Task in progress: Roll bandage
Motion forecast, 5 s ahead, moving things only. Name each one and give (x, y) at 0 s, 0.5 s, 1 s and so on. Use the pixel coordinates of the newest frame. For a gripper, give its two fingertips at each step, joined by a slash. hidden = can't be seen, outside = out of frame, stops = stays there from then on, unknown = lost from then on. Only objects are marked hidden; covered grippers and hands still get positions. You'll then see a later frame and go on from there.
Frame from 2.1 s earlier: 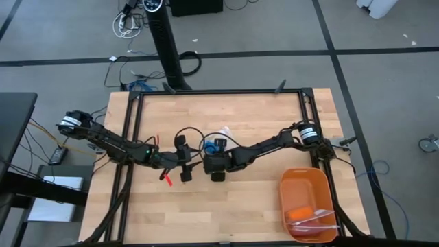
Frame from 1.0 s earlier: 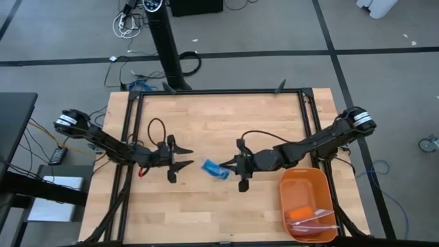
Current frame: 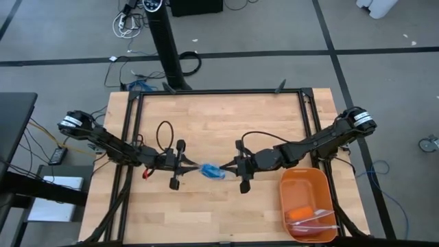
blue bandage roll: (213, 172) (215, 165) (211, 160) (211, 159) (211, 162) (212, 163) (213, 162) (211, 158) (208, 153) stops
clear zip bag: (213, 171) (215, 162) (213, 157) (213, 156) (212, 158) (211, 159) (212, 157) (210, 153) (207, 147) stops
robot's left gripper: (200, 165)/(200, 168) (207, 158)/(207, 159) (205, 154)/(205, 154) (203, 154)/(203, 154) (203, 153)/(203, 153) (203, 155)/(203, 155) (205, 155)/(205, 155) (201, 150)/(201, 150) (195, 140)/(198, 145) (189, 133)/(194, 139) (195, 149)/(199, 156)
robot's right gripper: (220, 167)/(220, 167) (219, 157)/(219, 157) (222, 151)/(222, 149) (231, 160)/(234, 153) (222, 161)/(223, 154) (217, 159)/(217, 159) (218, 156)/(218, 156) (222, 154)/(223, 151) (227, 161)/(229, 153) stops

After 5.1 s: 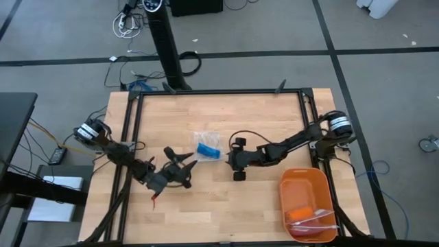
blue bandage roll: (209, 151) (211, 150) (214, 150) (217, 155) (218, 167) (218, 170) (218, 166) (219, 165) (221, 165) (223, 164) (225, 165)
clear zip bag: (207, 146) (210, 147) (213, 149) (216, 155) (217, 167) (217, 170) (218, 166) (220, 164) (221, 163) (223, 162) (225, 163)
robot's left gripper: (194, 153)/(198, 160) (189, 158)/(193, 164) (188, 160)/(192, 166) (195, 156)/(197, 162) (200, 158)/(202, 167) (202, 170)/(202, 174) (202, 163)/(202, 163) (201, 154)/(201, 154) (208, 156)/(208, 156) stops
robot's right gripper: (227, 161)/(227, 154) (222, 157)/(222, 157) (225, 160)/(225, 160) (230, 162)/(230, 162) (232, 174)/(232, 174) (232, 176)/(232, 176) (244, 163)/(244, 156) (229, 163)/(229, 155) (213, 160)/(212, 152) (213, 159)/(213, 156) (214, 158)/(214, 157)

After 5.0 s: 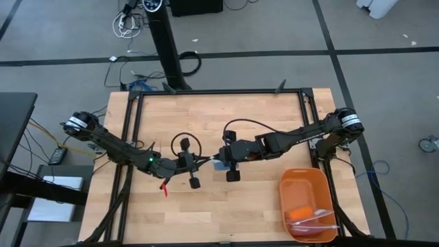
blue bandage roll: (225, 165) (226, 165) (227, 167) (224, 167) (223, 167) (221, 166) (220, 167) (222, 168) (223, 170) (221, 174) (221, 177)
clear zip bag: (225, 163) (226, 164) (226, 165) (225, 165) (224, 165) (222, 165) (221, 165) (222, 166) (224, 168) (223, 172) (222, 175)
robot's right gripper: (214, 158)/(214, 157) (214, 162)/(213, 156) (212, 159)/(212, 158) (215, 160)/(215, 159) (222, 160)/(222, 160) (232, 162)/(232, 161) (240, 161)/(240, 161) (243, 163)/(243, 159) (245, 164)/(246, 157) (236, 172)/(236, 164) (235, 173)/(236, 165)

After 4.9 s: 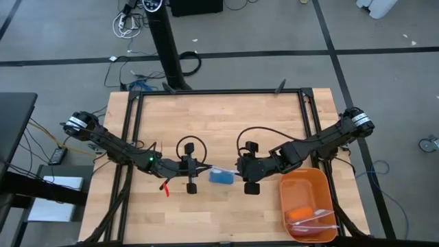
blue bandage roll: (221, 178) (221, 176) (225, 173) (223, 172) (223, 172) (222, 172) (223, 171) (226, 170) (233, 166) (252, 167) (281, 190)
clear zip bag: (222, 175) (223, 174) (225, 171) (225, 171) (224, 171) (224, 171) (225, 170) (227, 168) (234, 165) (253, 166) (279, 187)
robot's left gripper: (212, 166)/(212, 166) (212, 166)/(212, 166) (213, 165)/(213, 165) (213, 165)/(213, 165) (213, 164)/(213, 164) (213, 164)/(213, 164) (213, 163)/(213, 164) (216, 162)/(216, 162) (217, 158)/(217, 159) (211, 157)/(213, 164) (204, 150)/(206, 159)
robot's right gripper: (236, 173)/(236, 165) (235, 173)/(235, 165) (232, 171)/(233, 164) (233, 168)/(233, 167) (238, 169)/(238, 168) (245, 171)/(245, 170) (245, 173)/(246, 167) (234, 171)/(234, 162) (236, 166)/(236, 165) (258, 162)/(258, 162) (288, 188)/(288, 188)

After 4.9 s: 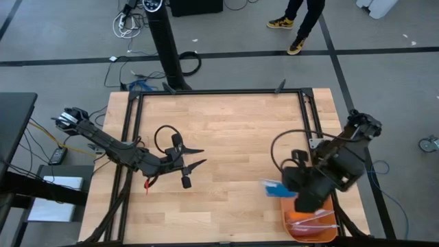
blue bandage roll: (281, 190) hidden hidden hidden hidden hidden hidden (305, 203) (305, 203) (305, 203) (290, 209)
clear zip bag: (279, 187) hidden hidden hidden hidden hidden hidden (310, 204) (310, 204) (310, 204) (291, 210)
orange plastic basket: (308, 205) (308, 205) (308, 205) (308, 205) (308, 205) (308, 205) (308, 205) (308, 205) (308, 205) (308, 205) (290, 211)
bagged orange bandage roll: (305, 215) (305, 215) (305, 215) (305, 215) (305, 215) (305, 215) (305, 215) (305, 215) (305, 215) (305, 215) (285, 220)
bagged red bandage roll: (309, 227) (309, 227) (309, 227) (309, 227) (309, 227) (309, 227) (309, 227) (309, 227) (309, 227) (309, 227) (285, 231)
robot's left gripper: (204, 150)/(206, 159) (203, 152)/(205, 160) (203, 152)/(205, 160) (203, 152)/(205, 160) (203, 154)/(205, 162) (203, 154)/(205, 163) (203, 154)/(205, 162) (200, 154)/(202, 162) (197, 154)/(199, 162) stops
robot's right gripper: (284, 183)/(284, 183) (305, 199)/(305, 199) (307, 205)/(307, 205) (301, 211)/(301, 211) (303, 209)/(302, 209) (306, 209)/(307, 206) (297, 211)/(300, 200) (284, 174)/(286, 167) (284, 171)/(281, 162) (289, 178)/(286, 169) (280, 174)/(280, 173)

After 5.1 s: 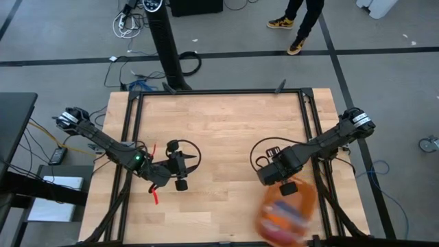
blue bandage roll: (287, 210) (258, 190) (242, 179) (227, 167) (221, 163) (218, 160) (215, 157) (214, 156) (217, 151) (222, 143) (222, 140)
clear zip bag: (287, 212) (257, 193) (241, 182) (225, 170) (219, 166) (216, 163) (213, 160) (213, 159) (216, 154) (222, 145) (222, 142)
orange plastic basket: (286, 213) (257, 190) (241, 178) (225, 165) (219, 161) (216, 158) (212, 155) (211, 154) (215, 149) (221, 140) (221, 137)
bagged orange bandage roll: (281, 221) (251, 199) (235, 188) (220, 177) (213, 172) (212, 170) (210, 167) (209, 166) (213, 160) (219, 151) (220, 148)
bagged red bandage roll: (279, 233) (248, 208) (232, 196) (216, 185) (210, 180) (209, 178) (209, 175) (209, 174) (213, 168) (220, 158) (221, 155)
robot's left gripper: (197, 157)/(198, 165) (197, 157)/(198, 165) (197, 157)/(198, 165) (197, 157)/(198, 165) (194, 166)/(195, 173) (193, 170)/(193, 174) (188, 171)/(188, 175) (182, 185)/(182, 188) (190, 175)/(190, 178) (198, 169)/(197, 172) (187, 160)/(186, 164)
robot's right gripper: (277, 174)/(277, 173) (252, 155)/(252, 155) (228, 132)/(228, 132) (224, 130)/(223, 125) (238, 151)/(238, 150) (244, 163)/(244, 163) (241, 148)/(241, 148) (239, 180)/(239, 180) (236, 188)/(236, 188) (233, 173)/(233, 173) (246, 166)/(246, 166)

